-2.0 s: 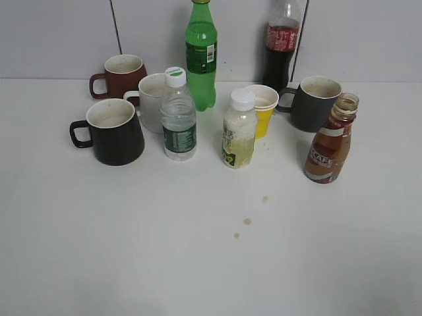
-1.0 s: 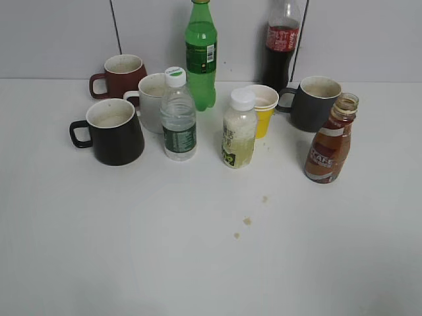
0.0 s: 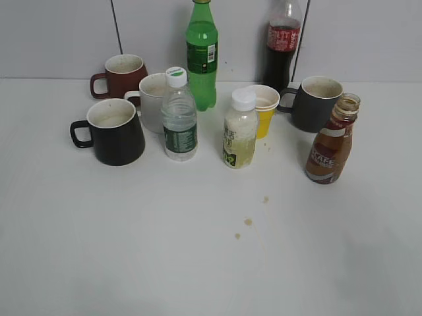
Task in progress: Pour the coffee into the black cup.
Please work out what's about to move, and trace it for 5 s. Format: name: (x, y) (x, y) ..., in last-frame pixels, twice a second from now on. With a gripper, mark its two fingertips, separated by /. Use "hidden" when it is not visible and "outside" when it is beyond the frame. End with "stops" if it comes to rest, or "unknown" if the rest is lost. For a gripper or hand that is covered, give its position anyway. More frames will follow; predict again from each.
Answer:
robot's left gripper: outside outside (9, 96)/(25, 96) (37, 133)/(52, 134) (52, 138)/(70, 140) (68, 136)/(85, 138) (74, 122)/(89, 123) (76, 128)/(91, 130) (73, 126)/(88, 130) (78, 117)/(94, 121) (95, 112)/(99, 112)
robot's right gripper: outside outside (403, 88)/outside (378, 130)/(416, 122) (363, 145)/(400, 137) (357, 159)/(393, 151) (357, 161)/(392, 153) (357, 161)/(392, 153) (357, 161)/(392, 153) (357, 161)/(392, 153) (348, 161)/(383, 152)

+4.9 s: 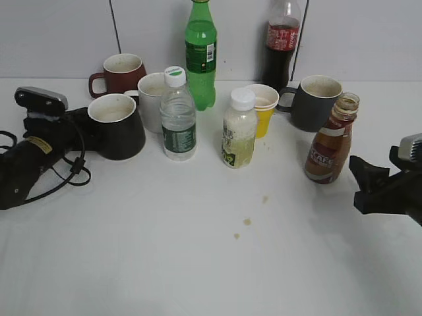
black mug with white interior: (114, 126) (111, 118) (115, 126) (136, 144) (178, 161) (207, 165) (225, 158) (243, 156) (248, 161) stops
brown coffee bottle: (331, 141) (332, 140) (334, 139) (330, 128) (312, 97) (290, 56) (282, 52) (280, 57) (279, 60) (278, 64) (278, 66)
robot's left gripper: (92, 113)/(99, 115) (90, 103)/(92, 103) (85, 99)/(87, 99) (115, 115)/(117, 117) (167, 126)/(169, 128) (193, 127)/(195, 128) (215, 114)/(217, 116) (237, 112)/(239, 114) stops
robot's right gripper: (355, 161)/(390, 153) (321, 160)/(357, 149) (304, 150)/(336, 143) (308, 153)/(335, 146) (291, 97)/(319, 74) (263, 59)/(283, 24) (256, 68)/(270, 30) (258, 70)/(269, 31) (260, 70)/(268, 31) stops

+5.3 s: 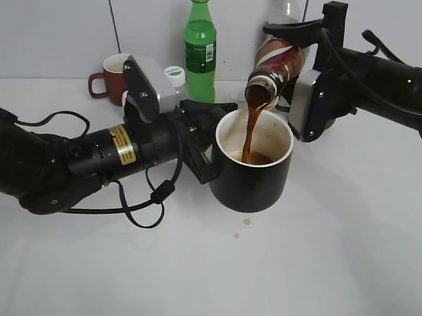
black mug with white interior: (249, 160) (249, 160) (237, 147) (180, 119) (102, 115) (101, 134) (113, 130) stops
brown coffee bottle: (278, 67) (281, 61) (295, 40) (328, 41) (359, 98) (344, 125) (334, 131) (329, 137) stops
robot's left gripper: (240, 113)/(241, 115) (240, 113)/(241, 115) (233, 105)/(235, 107) (145, 72)/(148, 73) (74, 96)/(77, 96) (74, 124)/(77, 124) (86, 118)/(89, 118) (73, 125)/(91, 126) (57, 140)/(76, 141) (34, 155)/(55, 155) outside
robot's right gripper: (263, 68)/(267, 31) (262, 68)/(269, 30) (267, 50)/(289, 15) (296, 45)/(326, 30) (320, 124)/(351, 117) (313, 148)/(341, 143) (304, 144)/(331, 139) (301, 150)/(327, 145) (300, 154)/(331, 147) (324, 183)/(358, 176) (372, 182)/(414, 175)

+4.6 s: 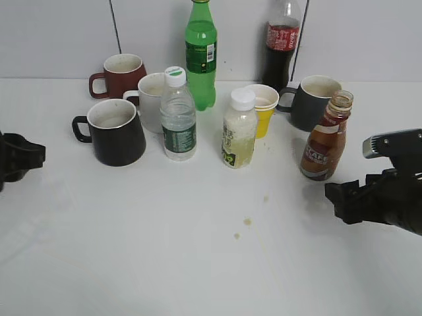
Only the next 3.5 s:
robot's left gripper: (19, 151)/(42, 151) outside outside stops
robot's right gripper: (329, 188)/(364, 181) (413, 169)/outside outside stops

